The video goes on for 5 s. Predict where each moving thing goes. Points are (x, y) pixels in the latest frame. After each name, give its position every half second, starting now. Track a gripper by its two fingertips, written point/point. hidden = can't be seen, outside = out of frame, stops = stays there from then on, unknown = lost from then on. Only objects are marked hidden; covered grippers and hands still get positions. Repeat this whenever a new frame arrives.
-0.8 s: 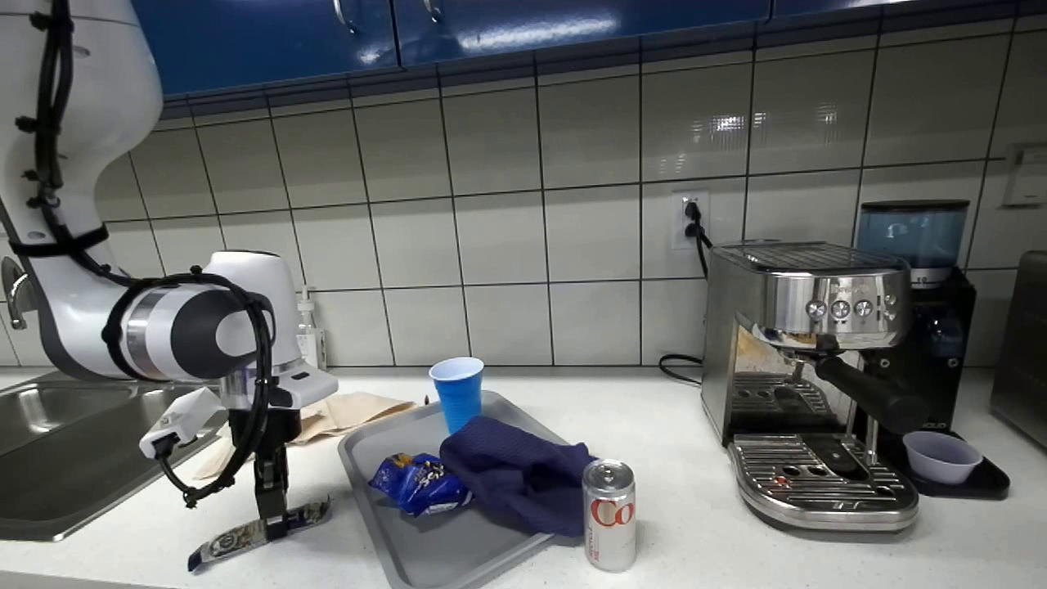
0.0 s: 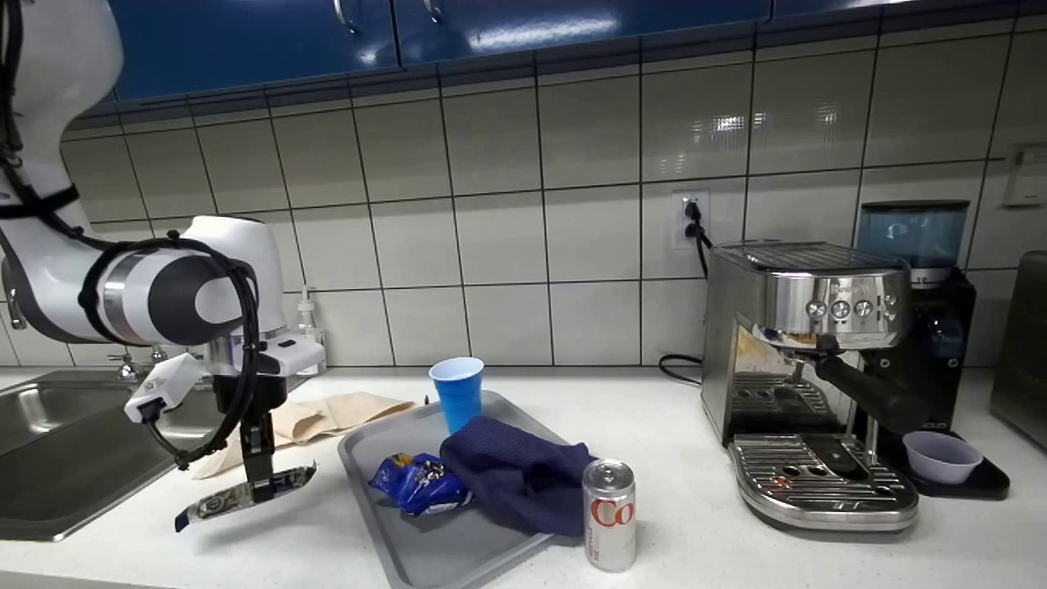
dark wrapped snack bar: (245, 496) (282, 458) (321, 443) (357, 438) (378, 445) (389, 448) (393, 450) stops
gripper: (265, 499)/(264, 488) (295, 464)/(295, 453) (341, 443)/(342, 432) (370, 447)/(371, 437) (390, 455)/(392, 445) (397, 457)/(401, 447) (398, 457)/(406, 439) (392, 450)/(406, 419) (376, 435)/(386, 404) (368, 429)/(364, 398) (354, 427)/(338, 397)

